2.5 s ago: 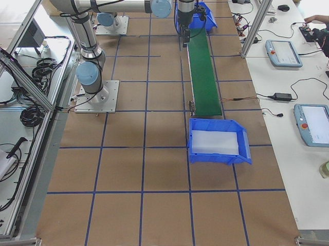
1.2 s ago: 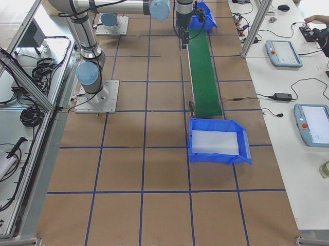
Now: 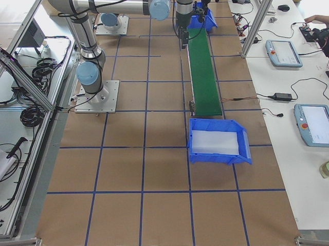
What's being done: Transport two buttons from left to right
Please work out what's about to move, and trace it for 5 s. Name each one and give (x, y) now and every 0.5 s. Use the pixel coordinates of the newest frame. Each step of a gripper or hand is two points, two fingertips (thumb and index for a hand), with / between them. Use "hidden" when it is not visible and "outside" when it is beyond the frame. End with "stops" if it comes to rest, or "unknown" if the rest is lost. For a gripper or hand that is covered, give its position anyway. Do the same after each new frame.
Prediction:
yellow push button: hidden hidden hidden hidden hidden hidden (200, 27) (200, 30) (200, 34) (200, 37) (200, 38)
robot's left gripper: (202, 13)/(203, 19) (202, 16)/(203, 22) (201, 18)/(202, 22) (202, 13)/(202, 16) outside/(199, 0) (199, 5)/(200, 8) (202, 25)/(203, 27) (201, 27)/(202, 31) (201, 10)/(203, 18) outside/(201, 5) (193, 2)/(194, 8)

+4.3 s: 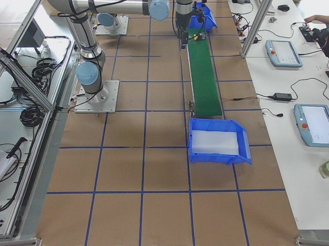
yellow push button: (199, 36) (200, 37) (200, 38) (200, 40) (200, 41) (201, 42) (201, 44) (201, 45) (201, 46) stops
robot's left gripper: (201, 1)/(203, 7) outside/(197, 6) (191, 6)/(192, 12) (189, 11)/(190, 15) (187, 15)/(187, 20) (186, 17)/(187, 22) (186, 19)/(186, 23) (187, 18)/(188, 21) (188, 11)/(188, 14) outside outside
robot's right gripper: (180, 39)/(183, 48) (180, 38)/(183, 48) (180, 37)/(182, 47) (180, 37)/(181, 47) (179, 37)/(181, 47) (179, 39)/(181, 49) (185, 38)/(187, 48) (190, 39)/(192, 49) (195, 40)/(196, 49) (201, 38)/(203, 47) (204, 39)/(206, 48)

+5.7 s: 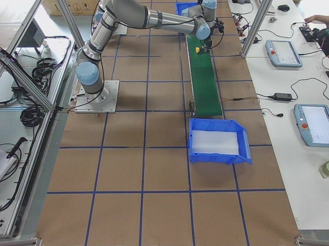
yellow push button: (202, 50) (202, 51) (202, 52) (205, 54) (208, 66) (207, 84) (200, 103) (195, 119) (194, 132) (199, 136) (202, 137)
robot's left gripper: (198, 15)/(199, 18) (198, 19)/(199, 22) (199, 24)/(200, 27) (200, 24)/(201, 28) (200, 13)/(201, 19) outside/(196, 5) outside outside outside outside outside
robot's right gripper: (205, 43)/(208, 51) (205, 45)/(208, 53) (206, 49)/(207, 52) (210, 51)/(211, 54) (213, 63)/(215, 66) (213, 80)/(215, 84) (205, 99)/(208, 104) (198, 118)/(200, 123) (201, 129)/(203, 135) (205, 132)/(207, 138) (207, 134)/(209, 139)

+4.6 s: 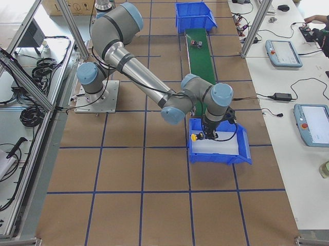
yellow push button: (199, 136) (202, 137) (205, 138) (206, 140) (208, 141) stops
red push button: (196, 44) (197, 45) (197, 46) (197, 48) (197, 49) (197, 50) (198, 51) (198, 52) hidden hidden (198, 57)
robot's right gripper: (205, 133)/(208, 138) (207, 134)/(209, 139) (210, 135)/(212, 140) (216, 135)/(218, 141) (216, 138)/(218, 143) (213, 139)/(216, 144) (214, 135)/(218, 145) (214, 125)/(219, 135) (216, 92)/(222, 101) (210, 68)/(212, 77) (203, 58)/(203, 66)

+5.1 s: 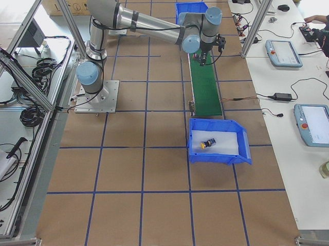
red push button: (198, 57) (199, 58) (199, 60) (200, 61) (200, 62) (200, 64) (201, 68) (204, 84) (207, 101) (211, 117) (219, 128)
robot's right gripper: (202, 57)/(201, 65) (202, 59)/(201, 67) (205, 58)/(204, 66) (207, 59)/(205, 66) (207, 58)/(206, 66) (205, 60)/(204, 67) (203, 64)/(203, 69) (208, 73)/(209, 77) (212, 92)/(214, 97) (214, 114)/(217, 120) (222, 125)/(225, 131)

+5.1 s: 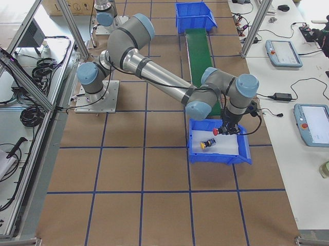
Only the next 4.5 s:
red push button: (222, 131) (224, 135) (227, 140) (229, 143) stops
person's hand: outside outside (308, 23)/(304, 22) (313, 18)/(309, 17) (310, 19)/(307, 17) (308, 22)/(304, 21) (313, 19)/(309, 19) (319, 15)/(316, 15) (313, 19)/(310, 18) (308, 22)/(304, 21)
robot's right gripper: (224, 127)/(227, 134) (229, 136)/(232, 142) (231, 138)/(234, 144) (230, 139)/(234, 145) (230, 139)/(234, 146) (231, 138)/(235, 145) (232, 129)/(236, 136) (230, 94)/(236, 101) (219, 55)/(224, 63) (196, 34)/(199, 45)

